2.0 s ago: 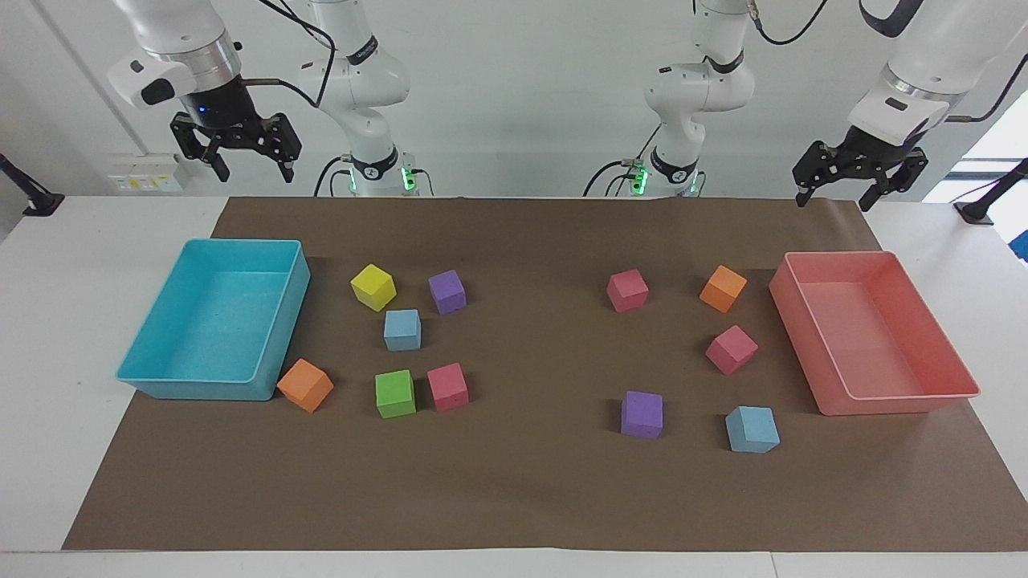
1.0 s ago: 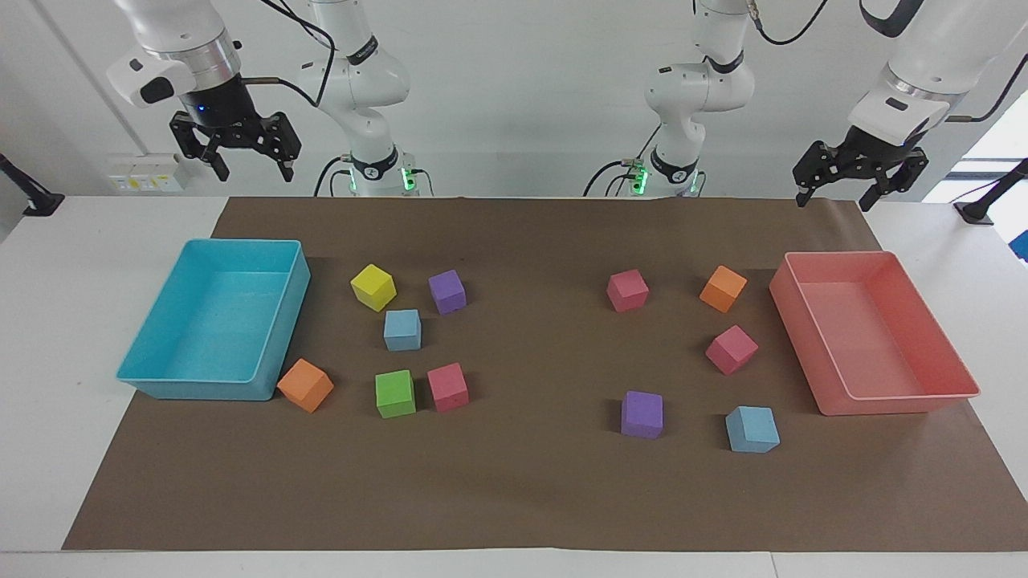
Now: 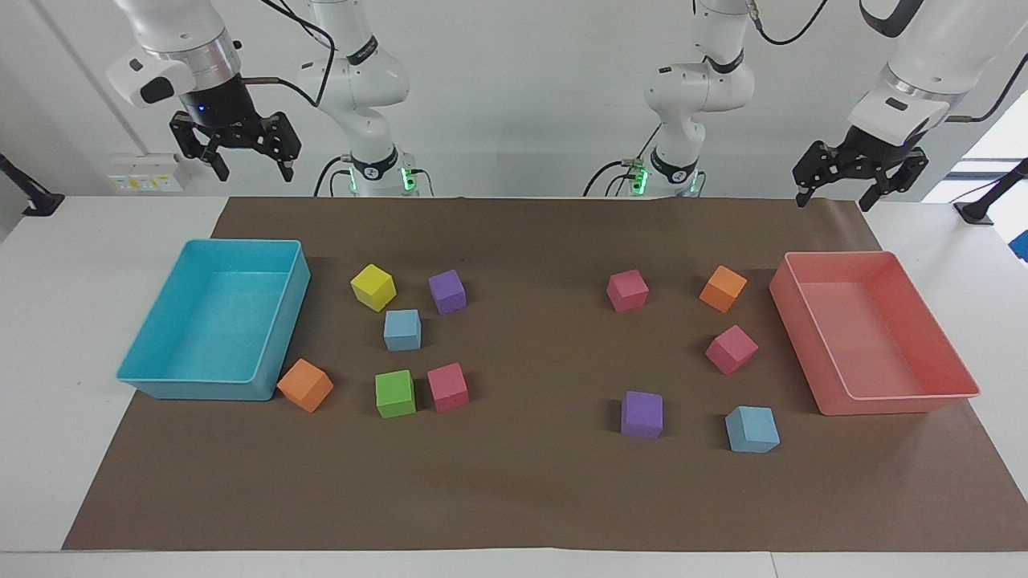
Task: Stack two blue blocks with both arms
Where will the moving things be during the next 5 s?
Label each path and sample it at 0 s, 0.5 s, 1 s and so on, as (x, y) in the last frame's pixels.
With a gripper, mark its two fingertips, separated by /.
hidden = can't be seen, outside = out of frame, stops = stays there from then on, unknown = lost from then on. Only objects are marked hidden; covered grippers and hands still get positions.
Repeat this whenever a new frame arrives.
robot's right gripper: (227, 176)/(286, 177) (227, 176)/(286, 177) (227, 176)/(287, 177) (227, 176)/(287, 177) (229, 176)/(288, 177) (242, 190)/(300, 189) (304, 250)/(358, 245) (355, 301)/(404, 296) (371, 320)/(416, 317) (376, 324)/(419, 321) (383, 327)/(425, 323)

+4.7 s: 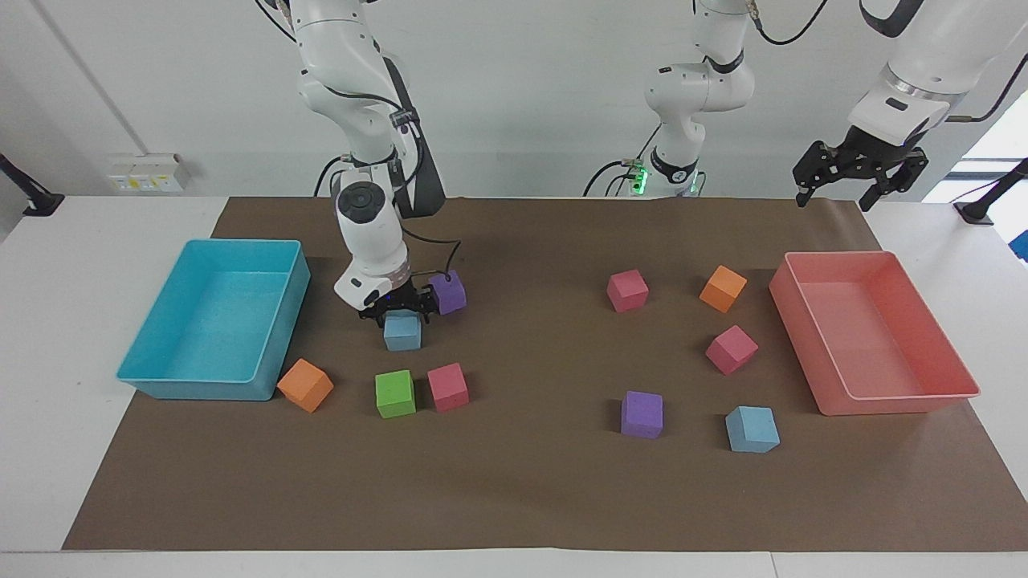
light blue block: (403, 329) (403, 329) (403, 330) (402, 331) (409, 325) (451, 314) (513, 319) (537, 329) stops
robot's left gripper: (805, 202)/(864, 206) (805, 202)/(864, 206) (805, 202)/(864, 206) (805, 202)/(864, 206) (805, 202)/(864, 206) (805, 202)/(864, 206) (805, 202)/(864, 206) (805, 202)/(864, 206) (805, 202)/(864, 206) (812, 217)/(872, 220) (802, 294)/(861, 298)
robot's right gripper: (382, 325)/(425, 322) (383, 329)/(425, 325) (387, 331)/(419, 327) (391, 332)/(418, 329) (391, 323)/(419, 320) (434, 306)/(464, 303) (503, 318)/(530, 318) (524, 328)/(551, 328) (521, 330)/(547, 329) (522, 328)/(548, 327) (516, 326)/(558, 323)

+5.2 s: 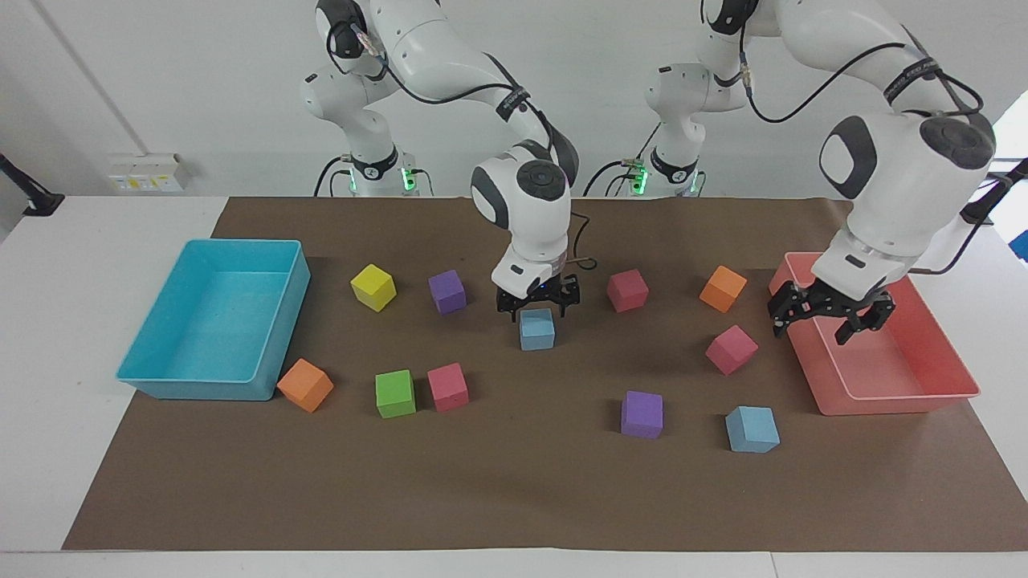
light blue block: (752, 429) (752, 429) (751, 429) (750, 430) (751, 429) (746, 418) (665, 380) (593, 346) (551, 323) (542, 317) (541, 315)
robot's left gripper: (782, 334)/(840, 339) (757, 400)/(812, 406) (725, 434)/(775, 438) (726, 436)/(775, 440) (733, 438)/(774, 440) (737, 426)/(768, 428) (648, 390)/(678, 390) (564, 351)/(593, 350) (530, 332)/(558, 331) (527, 329)/(555, 327) (523, 326)/(550, 324)
robot's right gripper: (515, 320)/(559, 316) (472, 331)/(518, 322) (482, 327)/(522, 315) (486, 331)/(507, 323) (497, 334)/(497, 334) (501, 341)/(502, 341) stops

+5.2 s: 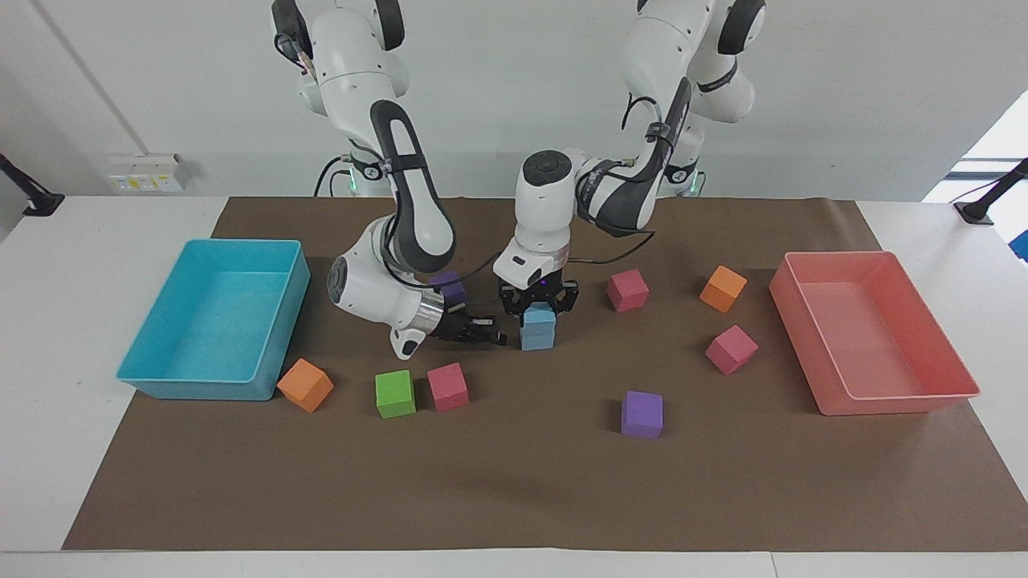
robot's left gripper: (523, 326)/(550, 324) (523, 326)/(551, 324) (525, 327)/(552, 325) (525, 327)/(552, 324) (522, 326)/(556, 322) (518, 324)/(560, 320) (556, 308)/(604, 304) (649, 294)/(701, 294) (720, 271)/(773, 278) (789, 232)/(849, 240) (805, 220)/(866, 228)
robot's right gripper: (503, 342)/(503, 342) (503, 342)/(503, 342) (503, 342)/(503, 342) (503, 342)/(503, 342) (503, 342)/(503, 342) (503, 342)/(503, 342) (502, 343)/(503, 343) (473, 340)/(473, 340) (398, 333)/(411, 329) (329, 308)/(374, 299) (267, 273)/(321, 267)

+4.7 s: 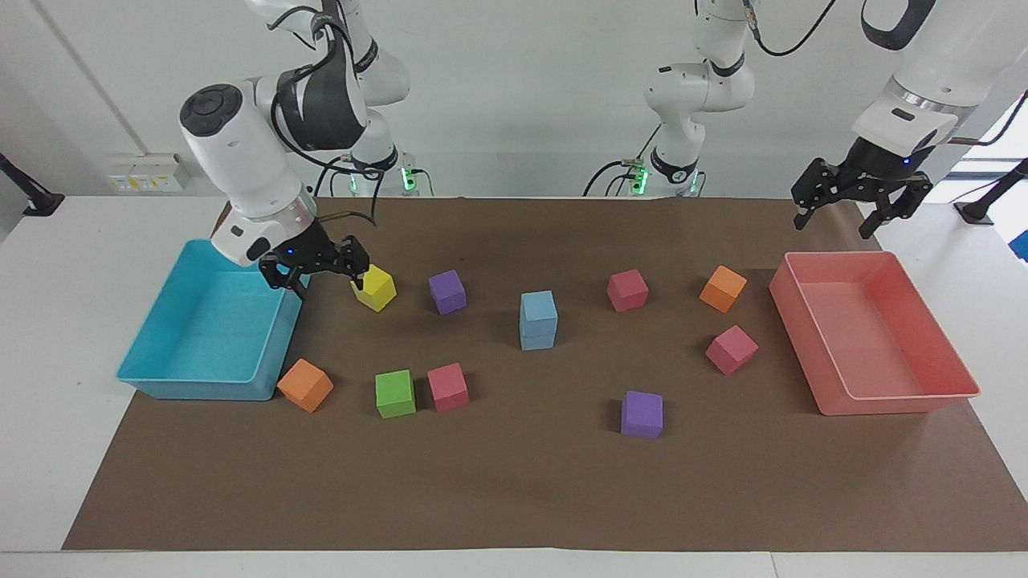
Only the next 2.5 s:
robot's right gripper: (307, 297)/(359, 287) (247, 264)/(302, 260) (217, 219)/(276, 217) (205, 184)/(267, 182) (219, 183)/(281, 179) (227, 183)/(287, 179)

